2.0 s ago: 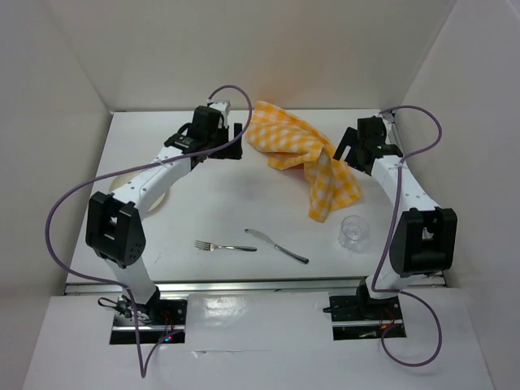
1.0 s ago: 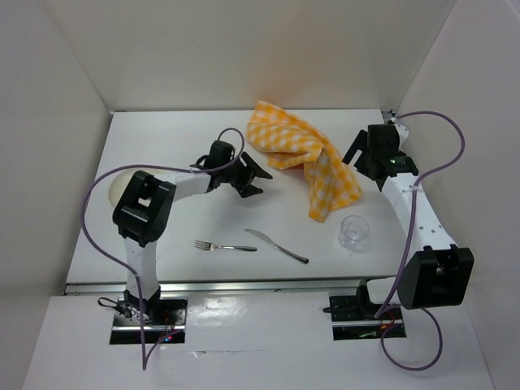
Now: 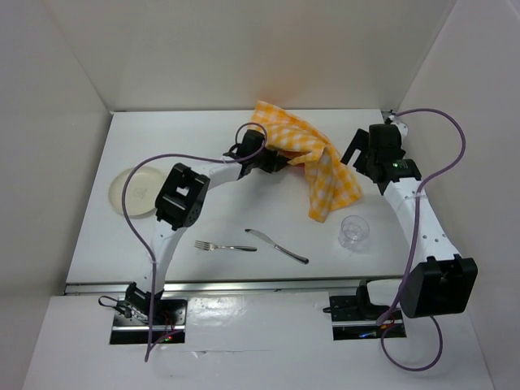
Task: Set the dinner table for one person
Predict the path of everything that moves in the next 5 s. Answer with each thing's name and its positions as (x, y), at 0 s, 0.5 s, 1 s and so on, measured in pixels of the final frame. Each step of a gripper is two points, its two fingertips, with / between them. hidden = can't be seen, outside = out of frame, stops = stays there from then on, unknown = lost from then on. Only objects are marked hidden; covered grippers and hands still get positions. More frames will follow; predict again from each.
yellow checkered cloth: (305, 155) (298, 152) (288, 148) (281, 139) (268, 123) (271, 135) (262, 147) (253, 160) (250, 162) (250, 141) (247, 141)
robot's left gripper: (289, 163)/(289, 161) (255, 132)/(255, 132) (231, 101)/(231, 101) (219, 104)/(219, 104) (212, 89)/(212, 89) (214, 138)/(214, 138) (212, 151)/(212, 151) (178, 168)/(178, 168) (176, 164)/(176, 164) (178, 156)/(178, 156) (186, 160)/(186, 160)
robot's right gripper: (348, 158)/(374, 171) (325, 179)/(351, 184) (287, 196)/(313, 192) (306, 190)/(314, 190) (323, 146)/(323, 146) (330, 142)/(350, 149) (310, 165)/(328, 171) (309, 189)/(324, 196) (308, 190)/(325, 200) (310, 117)/(313, 119) (311, 150)/(330, 160)

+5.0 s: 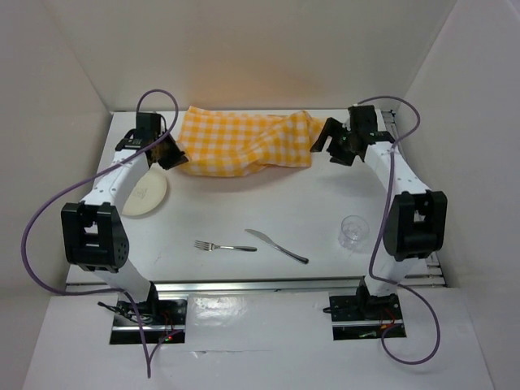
yellow checkered cloth: (247, 141) (249, 143) (249, 143) (249, 143) (249, 142) (261, 156) (266, 172) (266, 172) (258, 169) (254, 176) (254, 180)
robot's left gripper: (186, 160)/(186, 160) (187, 161)/(187, 161) (188, 160)/(188, 160) (188, 160)/(188, 160) (189, 150)/(189, 150) (175, 173)/(195, 160) (191, 154)/(191, 154) (203, 200)/(203, 200) (193, 192)/(193, 192) (187, 200)/(187, 200) (180, 188)/(186, 186)
robot's right gripper: (311, 150)/(330, 160) (289, 158)/(301, 174) (282, 159)/(288, 178) (289, 159)/(290, 166) (302, 126)/(302, 126) (319, 165)/(331, 180) (339, 162)/(339, 162) (321, 188)/(321, 188) (310, 194)/(310, 194) (306, 202)/(306, 202) (306, 204)/(309, 205)

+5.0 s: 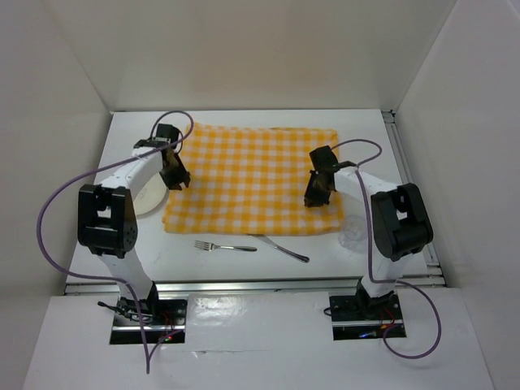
cream round plate: (138, 191) (138, 191) (138, 191) (142, 189) (155, 175) (201, 143) (259, 171) (264, 180) stops
robot's left gripper: (180, 188)/(186, 185) (140, 178)/(155, 166) (119, 213)/(127, 198) (131, 218)/(135, 210) (134, 206)/(134, 206) (187, 146)/(187, 146) (240, 172)/(240, 172) (236, 179)/(236, 179) (227, 181)/(243, 180) (225, 165)/(243, 163) (227, 158)/(243, 157)
robot's right gripper: (306, 204)/(309, 205) (283, 179)/(302, 184) (281, 180)/(300, 185) (281, 180)/(300, 185) (281, 181)/(301, 185) (288, 180)/(307, 184) (346, 172)/(368, 187) (353, 209)/(373, 231) (351, 232)/(367, 256) (349, 231)/(361, 251) (358, 240)/(358, 240)

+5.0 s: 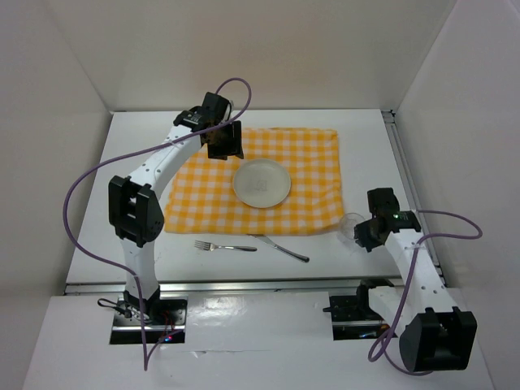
clear drinking glass: (352, 230) (353, 156) (320, 143) (316, 145) stops
robot's left gripper: (227, 158)/(243, 157) (224, 164)/(239, 162) (208, 175)/(223, 172) (203, 177)/(223, 174) (197, 170)/(217, 167) (178, 175)/(197, 168) (181, 174)/(199, 167) (182, 174)/(200, 167) (183, 175)/(201, 168) (184, 175)/(201, 168) (185, 179)/(203, 172)
robot's right gripper: (358, 240)/(358, 240) (362, 165)/(362, 166) (329, 146)/(329, 147) (316, 145)/(333, 155) (301, 131)/(321, 136) (269, 240)/(282, 234) (274, 249)/(284, 243) (267, 250)/(270, 248) (268, 249)/(269, 247) (274, 245)/(274, 245) (271, 254)/(279, 247)

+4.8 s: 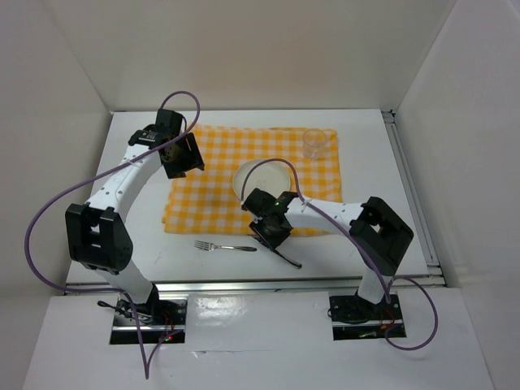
silver table knife: (275, 250) (275, 250) (267, 253) (264, 252) (262, 249) (280, 216) (302, 195) (311, 194) stops
robot's left gripper: (185, 175)/(202, 168) (186, 178)/(203, 171) (186, 178)/(203, 171) (186, 178)/(203, 171) (186, 178)/(203, 171) (186, 178)/(203, 171) (189, 177)/(206, 170) (198, 190)/(215, 182) (197, 196)/(213, 187) (152, 166)/(166, 151) (137, 173)/(150, 157)
robot's right gripper: (271, 249)/(277, 244) (271, 254)/(278, 249) (267, 257)/(269, 254) (267, 257)/(269, 254) (266, 255)/(268, 252) (274, 226)/(277, 224) (302, 197)/(305, 197) (307, 193)/(319, 194) (289, 186)/(308, 183) (232, 245)/(239, 235) (224, 252)/(230, 242)

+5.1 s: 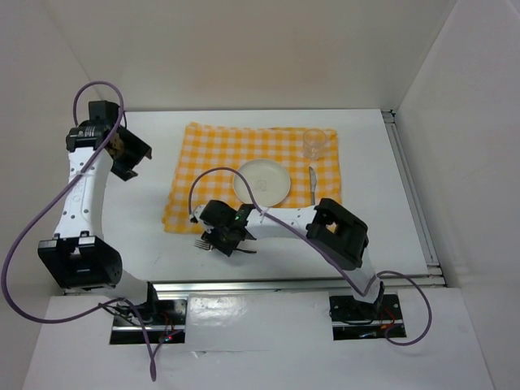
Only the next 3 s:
silver fork: (225, 248) (222, 247) (208, 168) (209, 174) (213, 179) stops
robot's left gripper: (135, 173)/(148, 157) (131, 167)/(143, 152) (130, 161)/(142, 146) (135, 164)/(147, 149) (134, 164)/(147, 149) (144, 159)/(160, 146) (163, 154)/(182, 145)
robot's right gripper: (223, 252)/(229, 243) (223, 248)/(223, 248) (210, 166)/(210, 166) (210, 177)/(210, 177) (201, 172)/(215, 175) (204, 145)/(231, 146) (320, 183)/(347, 191)

